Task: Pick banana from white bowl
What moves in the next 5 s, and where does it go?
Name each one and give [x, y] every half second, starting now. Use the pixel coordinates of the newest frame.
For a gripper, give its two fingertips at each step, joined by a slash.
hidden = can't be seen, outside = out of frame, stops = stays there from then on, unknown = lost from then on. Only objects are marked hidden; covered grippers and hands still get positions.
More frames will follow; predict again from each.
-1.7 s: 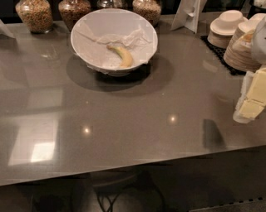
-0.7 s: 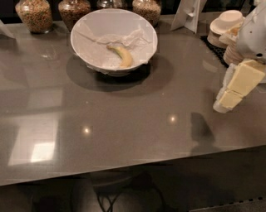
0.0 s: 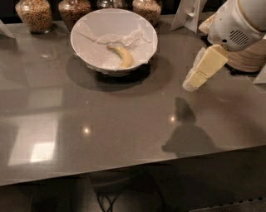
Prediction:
robot gripper: [190, 89]/[185, 85] [165, 76]/[161, 73] [142, 68]/[138, 65] [127, 65]/[124, 61] [124, 60]/[121, 57] [118, 53]/[116, 49] [118, 50]/[122, 51] [121, 50]/[131, 55] [123, 50]/[131, 56] [117, 56]/[129, 58] [113, 57]/[128, 60]

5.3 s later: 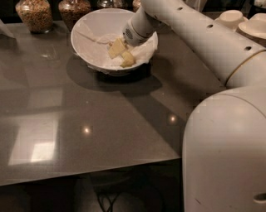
robot gripper: [111, 58]/[128, 60] [112, 58]/[127, 59] [113, 57]/[126, 57] [113, 56]/[125, 57] [115, 57]/[126, 58] [118, 60]/[128, 59] [121, 61]/[129, 60] [123, 60]/[128, 59] [123, 60]/[128, 59] [123, 58]/[128, 57] [124, 52]/[127, 51]

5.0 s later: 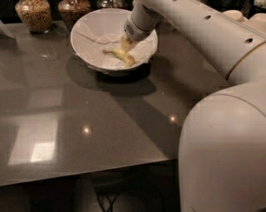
robot gripper: [124, 52]/[127, 51] [124, 47]/[127, 46] [124, 45]/[127, 44] [122, 49]/[129, 49] [119, 54]/[131, 55] [120, 58]/[133, 58] [123, 60]/[134, 59] [123, 62]/[134, 59] [124, 63]/[133, 59] [124, 62]/[131, 60] [124, 62]/[130, 60]

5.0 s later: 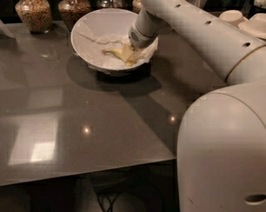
yellow banana: [122, 56] [121, 54] [128, 54] [133, 56] [125, 58] [120, 60] stops
robot gripper: [124, 62]/[130, 60] [124, 55]/[128, 54] [125, 47]/[128, 46] [126, 41]/[129, 40] [129, 41]/[131, 40] [131, 42]/[133, 41] [132, 47]/[134, 46] [123, 58]/[134, 53] [119, 62]/[132, 56] [117, 64]/[131, 58] [117, 65]/[131, 60]

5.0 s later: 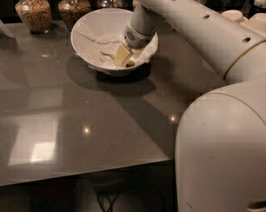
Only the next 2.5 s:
yellow banana: [120, 60] [120, 59] [119, 59] [120, 54] [120, 49] [120, 46]
robot gripper: [117, 65]/[131, 60] [119, 66]/[130, 63] [122, 65]/[129, 64] [122, 60]/[129, 59] [123, 55]/[129, 55] [123, 52]/[130, 51]

